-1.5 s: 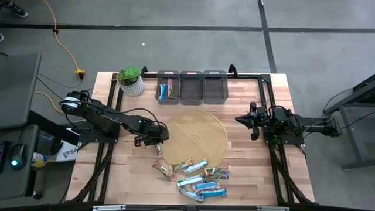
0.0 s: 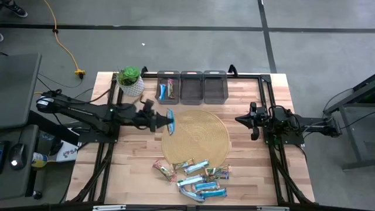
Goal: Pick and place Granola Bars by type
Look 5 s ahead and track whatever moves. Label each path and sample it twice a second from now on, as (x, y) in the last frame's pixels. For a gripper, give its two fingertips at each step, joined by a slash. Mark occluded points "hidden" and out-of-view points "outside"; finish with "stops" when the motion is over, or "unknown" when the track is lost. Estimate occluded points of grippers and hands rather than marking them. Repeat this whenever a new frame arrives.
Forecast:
blue granola bar: (171, 121) (158, 89) (146, 57) (162, 71) (166, 83) (166, 87) stops
robot's left gripper: (173, 119)/(173, 120) (155, 81)/(156, 82) (148, 53)/(151, 53) (162, 73)/(165, 73) (166, 77)/(168, 77) (167, 85)/(170, 86) (166, 86)/(172, 88) (168, 76)/(175, 79) (164, 76)/(167, 82) (154, 105)/(152, 114) (154, 139)/(151, 149)

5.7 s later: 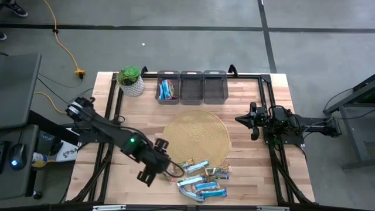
red and green granola bar: (164, 171) hidden hidden hidden hidden hidden hidden (166, 131) (166, 123) (166, 109) (166, 92)
robot's left gripper: (164, 162)/(160, 171) (168, 169)/(162, 176) (164, 167)/(159, 174) (165, 169)/(160, 176) (165, 169)/(162, 174) (165, 168)/(164, 171) (165, 162)/(164, 166) (168, 130)/(169, 133) (167, 124)/(168, 127) (166, 93)/(168, 95) (165, 67)/(167, 67)

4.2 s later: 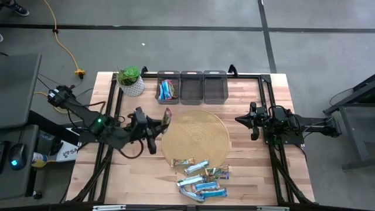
red and green granola bar: (166, 120) (166, 102) (166, 85) (168, 84) (169, 90) stops
robot's left gripper: (168, 119)/(170, 122) (165, 75)/(167, 77) (163, 73)/(165, 73) (166, 85)/(169, 85) (166, 85)/(171, 85) (167, 84)/(172, 84) (170, 81)/(174, 84) (176, 108)/(176, 116) (176, 126)/(175, 134) (181, 138)/(179, 147) (182, 147)/(180, 155)

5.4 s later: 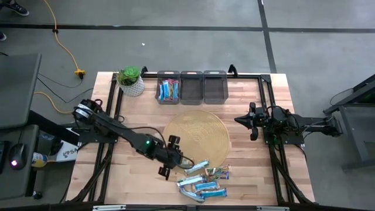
gold and green granola bar: (183, 162) (183, 162) (183, 162) (183, 162) (183, 162) (183, 163) (184, 163) (191, 148) (198, 124) (200, 82) hidden
robot's left gripper: (182, 155)/(179, 162) (182, 158)/(180, 165) (183, 158)/(181, 166) (183, 159)/(181, 167) (183, 159)/(181, 167) (183, 159)/(182, 167) (182, 162)/(182, 165) (185, 149)/(185, 152) (196, 128)/(197, 130) (196, 84)/(198, 85) (191, 72)/(193, 72)

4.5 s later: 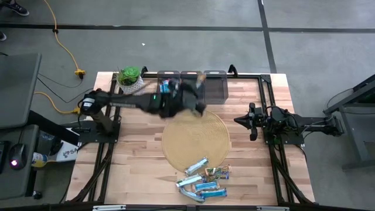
gold and green granola bar: (200, 82) hidden hidden hidden (189, 93) hidden hidden (190, 92) stops
robot's left gripper: (196, 84)/(198, 85) (191, 72)/(193, 72) (190, 84)/(192, 85) (187, 87)/(190, 88) (190, 88)/(194, 89) (201, 88)/(203, 91) (199, 94)/(201, 98) (190, 109)/(191, 114) (181, 116)/(183, 121) (179, 124)/(180, 129) (184, 130)/(184, 135)

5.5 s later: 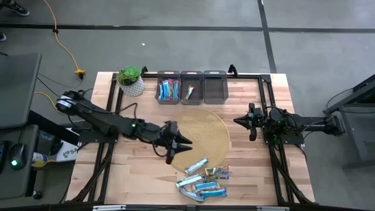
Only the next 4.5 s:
robot's left gripper: (193, 143)/(193, 149) (202, 148)/(202, 154) (204, 157)/(204, 163) (201, 165)/(200, 171) (197, 172)/(196, 178) (193, 181)/(191, 187) (187, 183)/(185, 188) (185, 187)/(181, 192) (187, 191)/(184, 195) (190, 190)/(184, 198)

